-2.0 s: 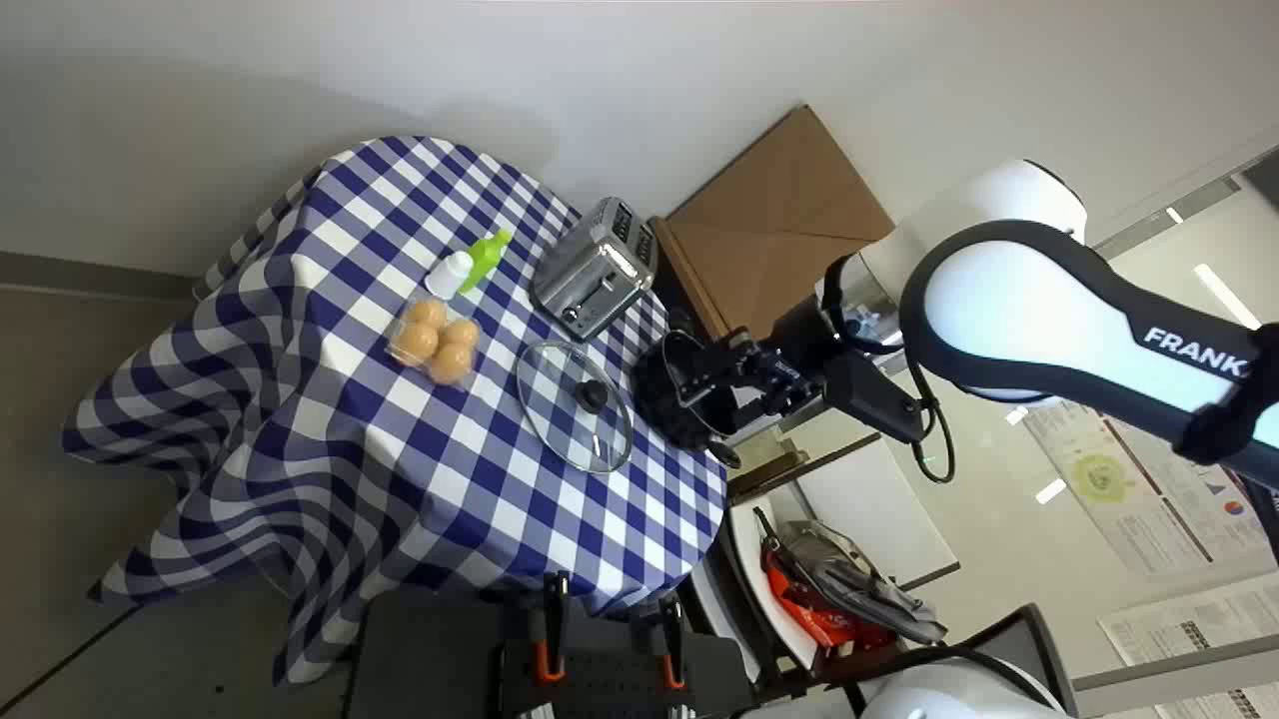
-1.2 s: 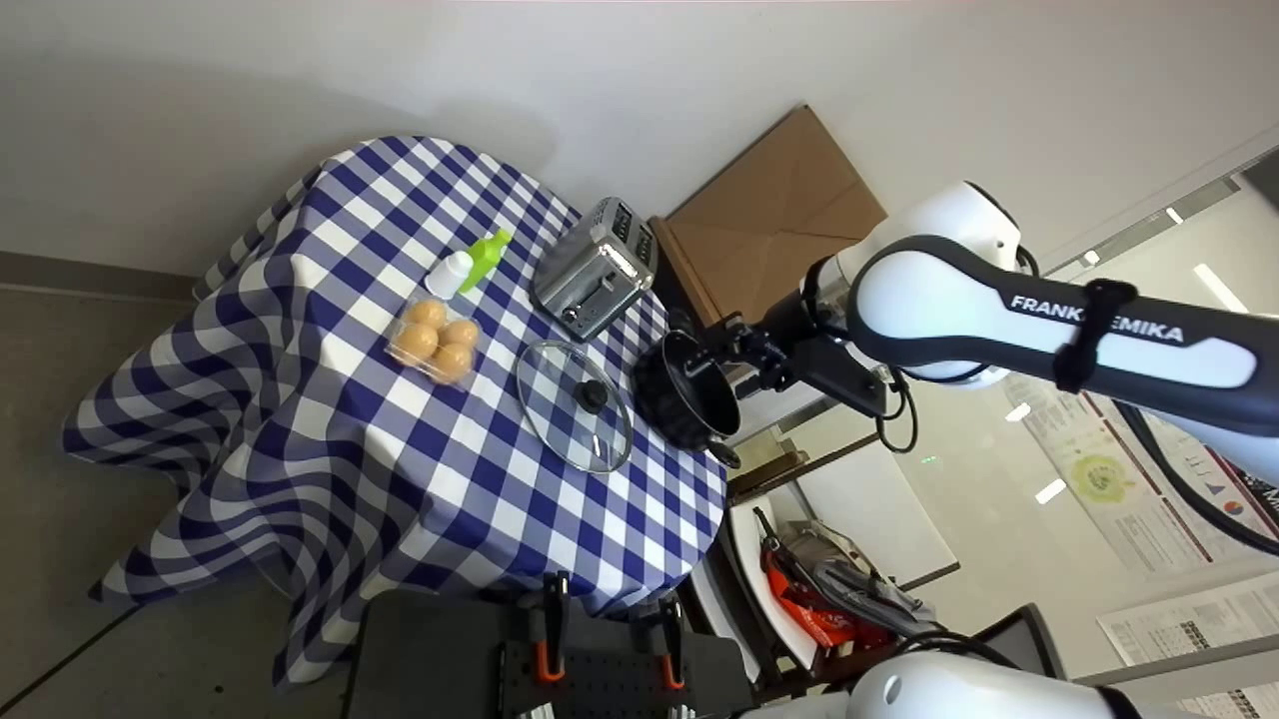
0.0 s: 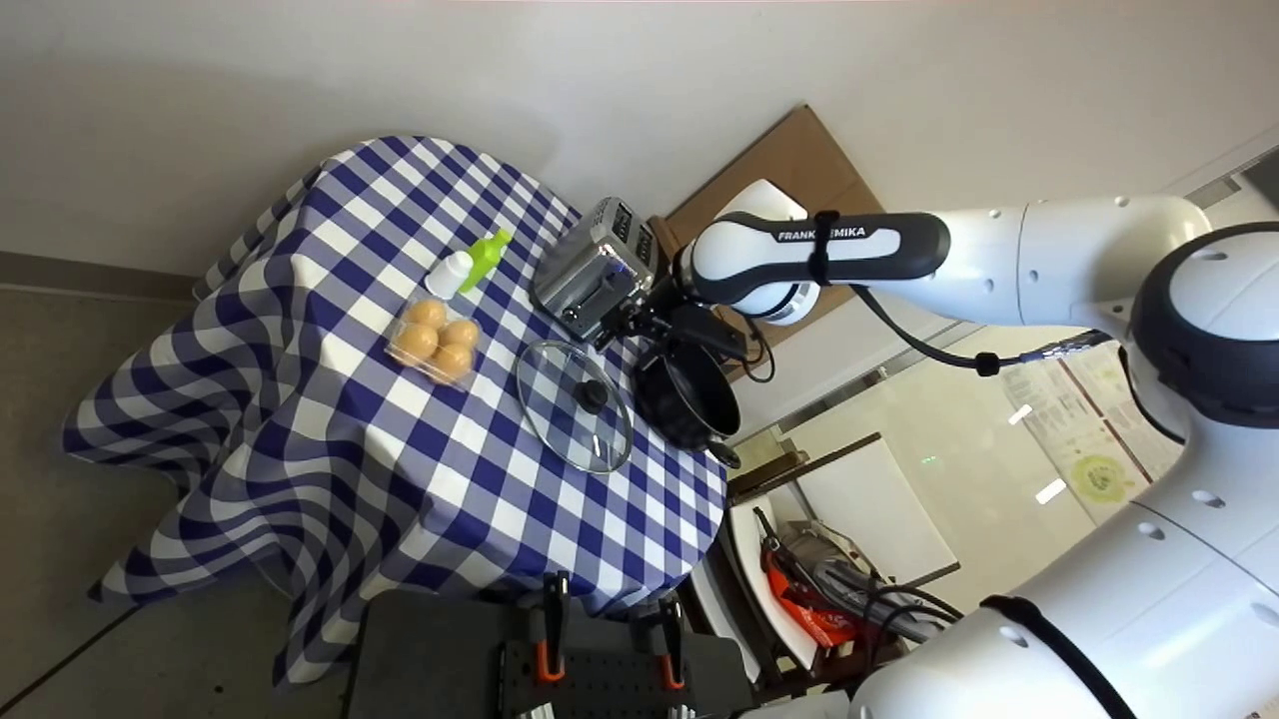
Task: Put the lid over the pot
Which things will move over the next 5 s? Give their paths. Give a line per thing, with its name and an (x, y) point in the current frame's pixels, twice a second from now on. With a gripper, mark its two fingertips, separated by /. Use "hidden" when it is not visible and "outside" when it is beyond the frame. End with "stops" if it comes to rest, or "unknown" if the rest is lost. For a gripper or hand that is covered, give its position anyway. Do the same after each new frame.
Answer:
gripper: (640, 364)/(599, 351) (625, 394)/(583, 384) (622, 398)/(581, 390) (603, 399)/(574, 395) (606, 400)/(581, 395) (650, 387)/(627, 381) (690, 367)/(668, 359) (669, 371)/(639, 363) (647, 380)/(617, 374) (626, 390)/(597, 386) (617, 409)/(589, 406)

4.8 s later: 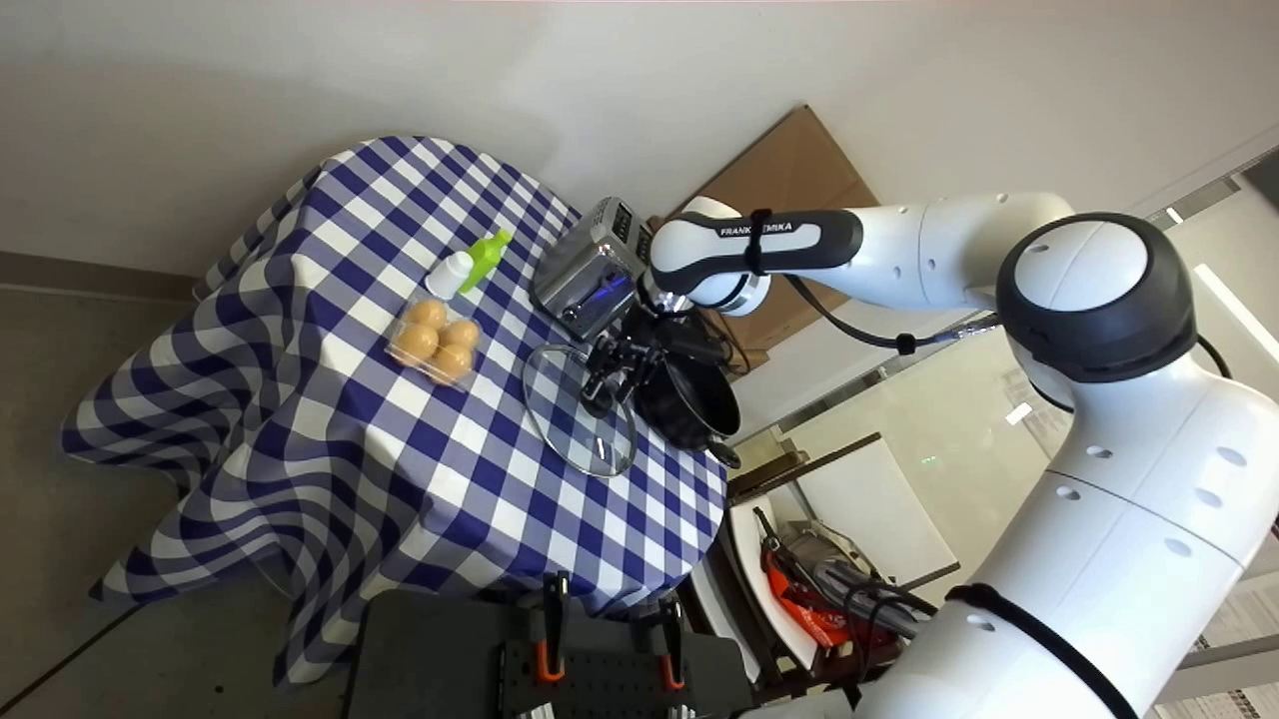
glass lid with black knob: (580, 409) (584, 409) (586, 402) (611, 394) (672, 389) (733, 392) (757, 373) (745, 350) (716, 355) (696, 376) (701, 382)
gripper: (619, 400)/(590, 397) (615, 412)/(595, 409) (614, 408)/(593, 405) (639, 392)/(620, 390) (705, 389)/(689, 388) (766, 398)/(750, 393) (786, 382)/(770, 375) (774, 356)/(757, 349) (741, 359)/(723, 353) (722, 375)/(704, 369) (724, 382)/(707, 373)

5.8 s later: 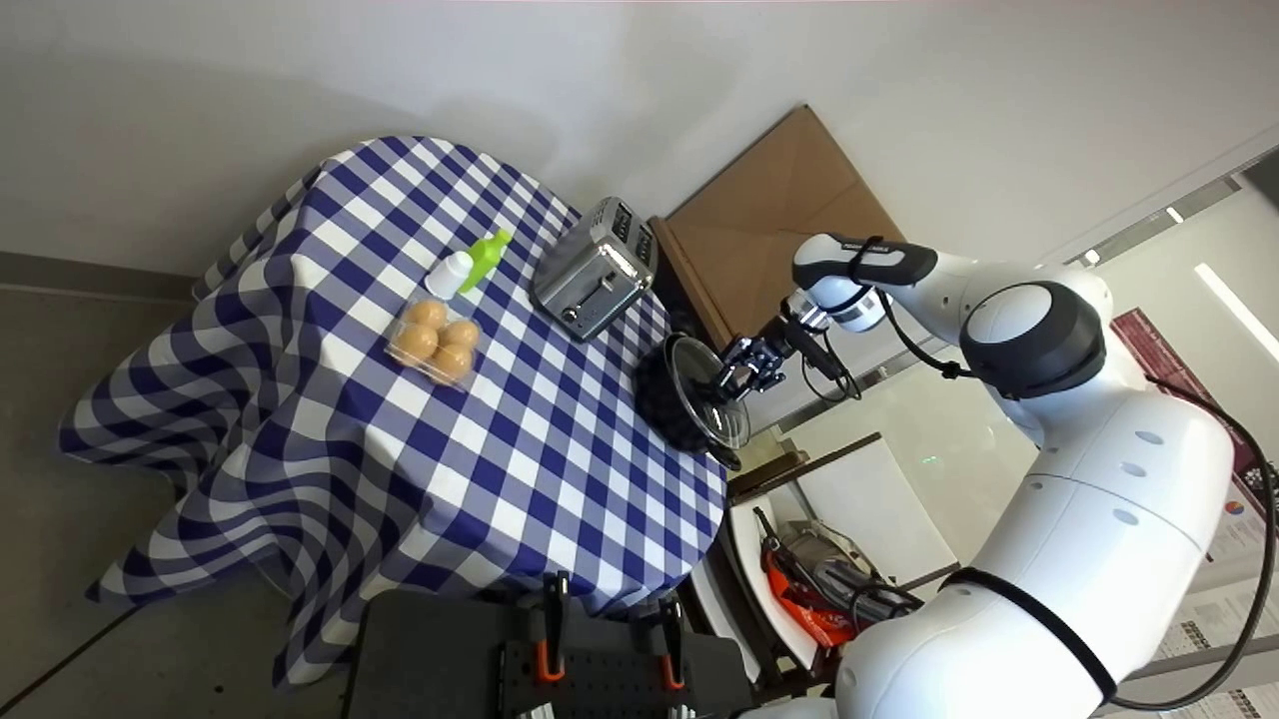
gripper: (735, 401)/(719, 389) (734, 399)/(719, 387) (734, 395)/(719, 383) (734, 389)/(719, 378) (726, 380)/(711, 370) (727, 384)/(712, 374) (729, 389)/(714, 379) (735, 398)/(720, 389) (741, 408)/(724, 402) (745, 408)/(726, 404) (745, 377)/(711, 364)

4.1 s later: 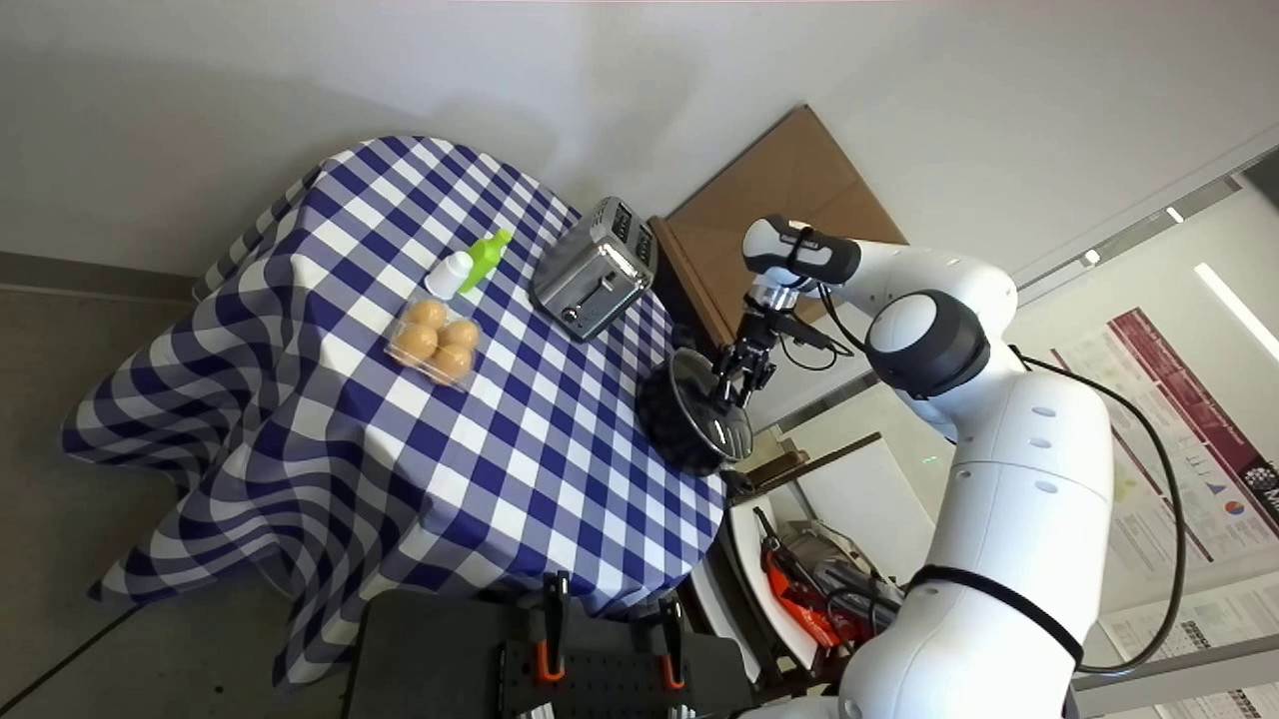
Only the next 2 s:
gripper: (741, 409)/(724, 404) (747, 405)/(723, 399) (742, 364)/(707, 348) (724, 340)/(687, 318) (699, 339)/(660, 321)

